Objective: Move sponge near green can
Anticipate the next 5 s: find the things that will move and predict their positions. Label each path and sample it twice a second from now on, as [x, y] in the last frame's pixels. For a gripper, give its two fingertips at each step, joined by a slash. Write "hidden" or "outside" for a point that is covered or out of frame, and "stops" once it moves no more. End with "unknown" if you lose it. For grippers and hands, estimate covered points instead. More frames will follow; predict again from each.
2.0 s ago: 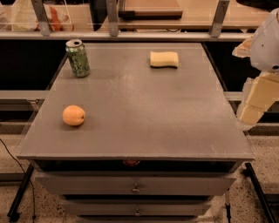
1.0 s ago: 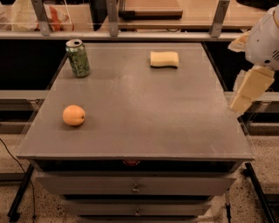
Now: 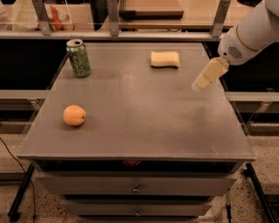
robot gripper: [195, 88]/[220, 46] [192, 88]/[218, 46] [189, 87]/[216, 47] [181, 83]/[209, 48] [174, 80]/[202, 49] [168, 77]/[195, 49] [165, 73]/[191, 50] [162, 71]/[188, 50] [158, 69]/[183, 50] [155, 68]/[175, 52] [156, 67]/[168, 54]

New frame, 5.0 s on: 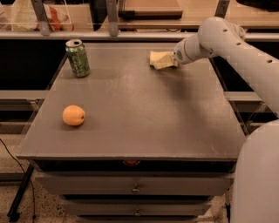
yellow sponge: [163, 59] [163, 58] [163, 55] [159, 52] [155, 49] [148, 49] [136, 53] [127, 57] [118, 61] [108, 66] [103, 68]
robot gripper: [156, 67]/[168, 54] [156, 66]/[168, 53] [157, 63]/[168, 50] [154, 60]/[164, 47] [151, 57]/[160, 43] [146, 57]/[153, 42] [137, 62]/[142, 46] [130, 67]/[132, 50] [123, 71]/[122, 53] [115, 77]/[112, 58] [110, 79]/[107, 59]

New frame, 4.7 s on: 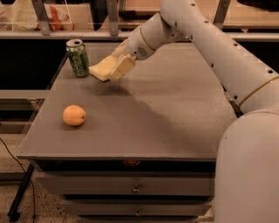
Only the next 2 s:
yellow sponge: [105, 68] [102, 68] [99, 68] [98, 67] [98, 65]
robot gripper: [112, 78]/[109, 59] [109, 79]/[106, 59] [105, 79]/[103, 60] [104, 78]/[103, 59] [103, 76]/[102, 57]

